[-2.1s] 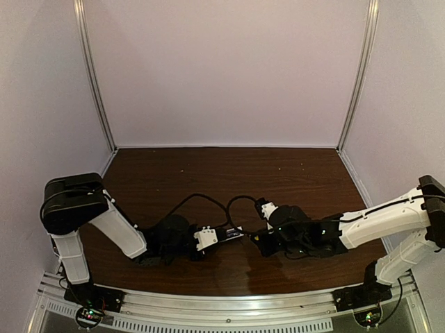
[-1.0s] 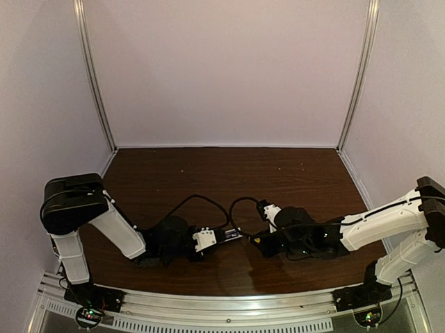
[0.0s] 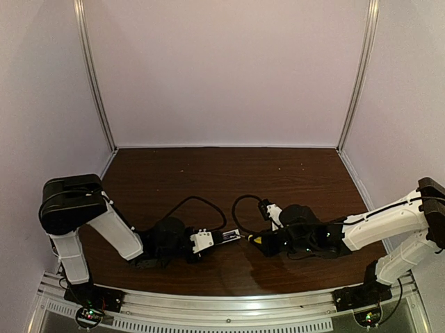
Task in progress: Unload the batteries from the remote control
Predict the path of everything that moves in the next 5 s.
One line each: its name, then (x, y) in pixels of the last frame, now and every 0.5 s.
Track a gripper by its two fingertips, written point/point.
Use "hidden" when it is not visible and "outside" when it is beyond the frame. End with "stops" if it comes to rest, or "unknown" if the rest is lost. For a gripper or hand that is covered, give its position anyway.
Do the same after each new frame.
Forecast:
yellow-handled screwdriver: (256, 240) (256, 240) (253, 241) (248, 244) (243, 246) (242, 246) (247, 242) (253, 230) (255, 225) (254, 230) (255, 229)
purple battery: (230, 237) (230, 237) hidden hidden hidden hidden hidden hidden (257, 237) hidden hidden
right gripper: (250, 241)/(254, 236) (250, 240)/(254, 235) (247, 242)/(251, 237) (243, 246)/(246, 240) (239, 249)/(242, 242) (238, 249)/(241, 243) (242, 245)/(245, 239) (248, 232)/(252, 226) (249, 227)/(253, 221) (248, 232)/(251, 227) (248, 231)/(251, 225)

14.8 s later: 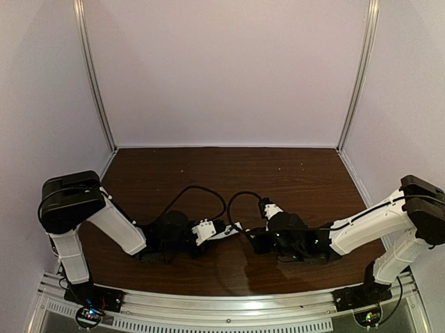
white remote control: (221, 233) (219, 232) (217, 231) (216, 230) (216, 230) (216, 230) (216, 231) (218, 231) (220, 228) (220, 218) (205, 210)
yellow-handled screwdriver: (251, 234) (248, 232) (245, 230) (243, 230) (243, 230) (242, 230) (238, 234) (236, 236) (245, 233) (263, 228) (271, 227)
left gripper: (219, 229)/(222, 238) (217, 228)/(220, 237) (215, 227)/(217, 236) (213, 226)/(216, 235) (213, 225)/(216, 234) (214, 226)/(216, 235) (214, 227)/(217, 236) (215, 227)/(218, 236) (216, 225)/(219, 234) (214, 216)/(220, 223) (199, 209)/(208, 213)
right gripper: (247, 236)/(252, 231) (244, 235)/(249, 230) (242, 233)/(246, 228) (239, 232)/(244, 228) (239, 232)/(244, 228) (238, 233)/(243, 228) (234, 237)/(239, 232) (232, 239)/(237, 233) (240, 236)/(245, 231) (260, 229)/(265, 225) (267, 228)/(273, 224)

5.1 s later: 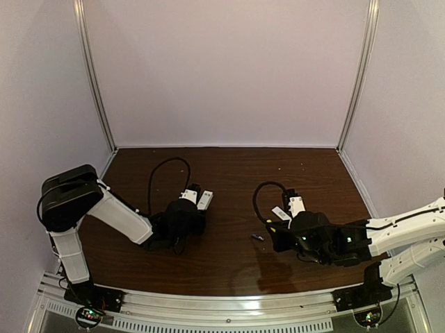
white remote control: (201, 208) (193, 213) stops
yellow-handled screwdriver: (272, 227) (270, 228) (269, 226) (272, 227) (273, 227) (266, 241) (258, 250) (247, 256) (239, 260) (239, 255) (244, 241)
left gripper: (196, 208)/(205, 211) (188, 213)/(198, 214) (186, 215)/(198, 217) (180, 216)/(204, 218) (181, 212)/(207, 225) (200, 223)/(212, 251) (213, 235)/(218, 263) (223, 244)/(225, 266) (230, 253)/(230, 262) (231, 253)/(232, 258) (237, 242)/(238, 245)
right gripper: (268, 228)/(274, 224) (266, 229)/(272, 225) (265, 228)/(271, 224) (267, 228)/(274, 224) (268, 229)/(275, 224) (262, 243)/(267, 238) (253, 252)/(257, 246) (243, 259)/(246, 252) (235, 263)/(238, 256) (235, 259)/(239, 250) (253, 239)/(258, 231)

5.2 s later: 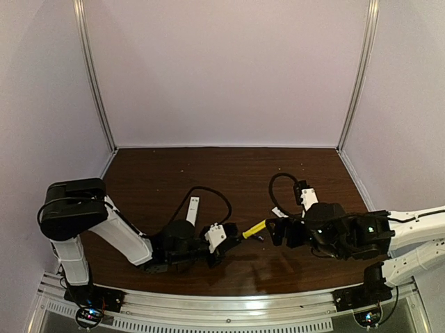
yellow-handled screwdriver: (247, 234) (243, 221) (240, 218) (239, 222) (234, 221) (227, 217) (225, 215) stops
left gripper: (241, 234)/(243, 238) (237, 225)/(240, 227) (232, 223)/(236, 226) (228, 223)/(235, 228) (218, 223)/(225, 227) (205, 217)/(213, 220) (185, 204)/(194, 206) (160, 188)/(171, 189) (135, 173)/(148, 172) (113, 172)/(126, 171) (104, 180)/(116, 178)
right gripper: (266, 225)/(270, 220) (281, 223)/(291, 220) (279, 227)/(289, 224) (277, 228)/(288, 225) (276, 228)/(286, 225) (273, 227)/(284, 225) (282, 214)/(292, 212) (296, 197)/(306, 196) (309, 179)/(319, 179) (320, 180)/(329, 180) (327, 185)/(337, 185)

